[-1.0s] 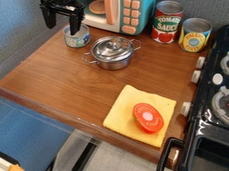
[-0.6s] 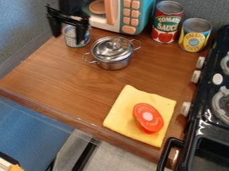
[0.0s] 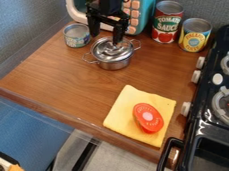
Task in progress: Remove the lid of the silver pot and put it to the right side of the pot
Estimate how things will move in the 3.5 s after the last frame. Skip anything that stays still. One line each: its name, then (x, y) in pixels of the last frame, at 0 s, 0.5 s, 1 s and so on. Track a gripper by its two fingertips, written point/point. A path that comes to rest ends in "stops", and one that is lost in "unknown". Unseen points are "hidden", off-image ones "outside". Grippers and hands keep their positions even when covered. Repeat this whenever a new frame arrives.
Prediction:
silver pot lid: (112, 48) (112, 48) (113, 48) (114, 48) (129, 55) (148, 64) (153, 67) (154, 70)
robot gripper: (94, 37)/(116, 44) (97, 39)/(118, 46) (104, 42)/(117, 47) (110, 46)/(116, 48) (126, 55)/(132, 57) (144, 65)/(151, 67) (145, 64)/(155, 68) (139, 51)/(159, 60)

